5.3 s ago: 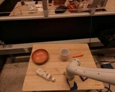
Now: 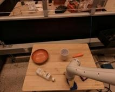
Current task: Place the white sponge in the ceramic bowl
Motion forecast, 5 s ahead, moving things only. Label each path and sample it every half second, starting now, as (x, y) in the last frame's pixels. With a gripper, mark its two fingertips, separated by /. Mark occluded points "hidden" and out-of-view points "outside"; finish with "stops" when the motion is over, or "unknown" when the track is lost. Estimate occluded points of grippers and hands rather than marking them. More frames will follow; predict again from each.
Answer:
blue sponge: (72, 84) (72, 84) (72, 84) (72, 84) (72, 84) (71, 81) (71, 80) (72, 81) (72, 81) (74, 83) (75, 85)
robot's right gripper: (70, 86)/(64, 75) (70, 87)/(64, 74) (70, 87)/(64, 74) (70, 87)/(64, 74) (70, 87)/(64, 74) (69, 85)/(65, 75) (69, 80)/(68, 77) (69, 79)/(69, 79) (70, 80)/(68, 78) (72, 84)/(67, 74) (72, 85)/(64, 73)

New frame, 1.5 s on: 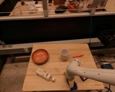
blue sponge: (72, 84) (72, 84) (71, 81) (71, 80) (72, 81) (72, 81) (74, 83) (75, 85) stops
robot's right gripper: (70, 87)/(64, 74) (70, 87)/(64, 74) (69, 85)/(65, 75) (69, 80)/(68, 77) (69, 79)/(69, 79) (70, 80)/(68, 78) (72, 84)/(67, 74) (72, 85)/(64, 73) (73, 85)/(64, 73) (77, 85)/(64, 78) (77, 84)/(64, 81)

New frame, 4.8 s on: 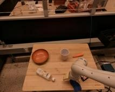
blue sponge: (75, 85) (75, 85) (75, 85) (76, 85) (76, 84) (76, 83) (76, 82) (76, 81) (75, 80) (73, 79) (72, 78)
robot's right gripper: (78, 84)/(64, 81) (78, 83)/(64, 82) (78, 80)/(67, 85) (77, 80)/(66, 86) (75, 81)/(67, 85) (75, 82)/(69, 85) (73, 80)/(69, 82) (72, 78)/(70, 79) (73, 75)/(70, 76) (75, 72)/(66, 76) (73, 71)/(67, 74)

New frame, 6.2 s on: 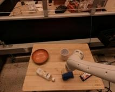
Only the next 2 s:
robot's right gripper: (74, 69)/(63, 75) (73, 69)/(63, 76) (70, 71)/(66, 83) (69, 72)/(68, 86) (67, 73)/(66, 85)

